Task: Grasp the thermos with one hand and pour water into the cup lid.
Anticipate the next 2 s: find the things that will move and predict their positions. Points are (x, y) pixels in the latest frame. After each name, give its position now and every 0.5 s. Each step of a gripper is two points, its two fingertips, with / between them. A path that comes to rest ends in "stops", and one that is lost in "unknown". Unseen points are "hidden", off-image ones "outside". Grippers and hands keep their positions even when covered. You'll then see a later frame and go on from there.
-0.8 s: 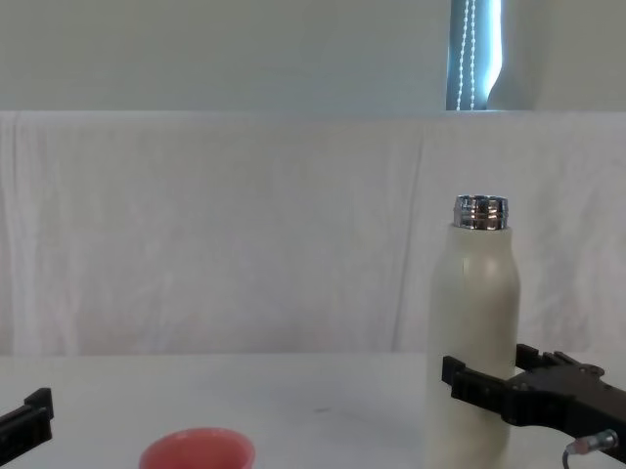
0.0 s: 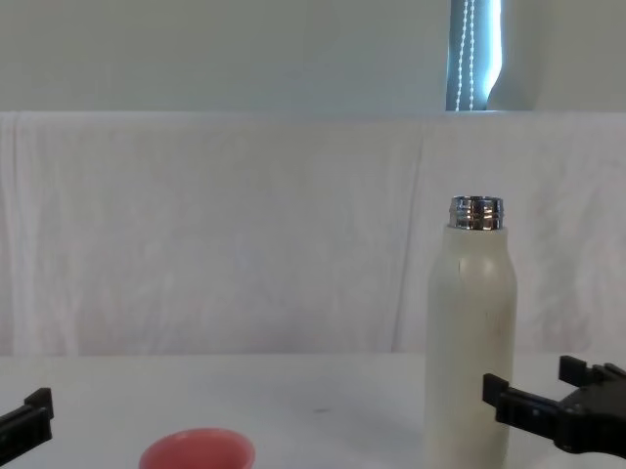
robot's right gripper: (484, 374)/(557, 361) (516, 365)/(597, 347) (523, 364)/(606, 346) stops

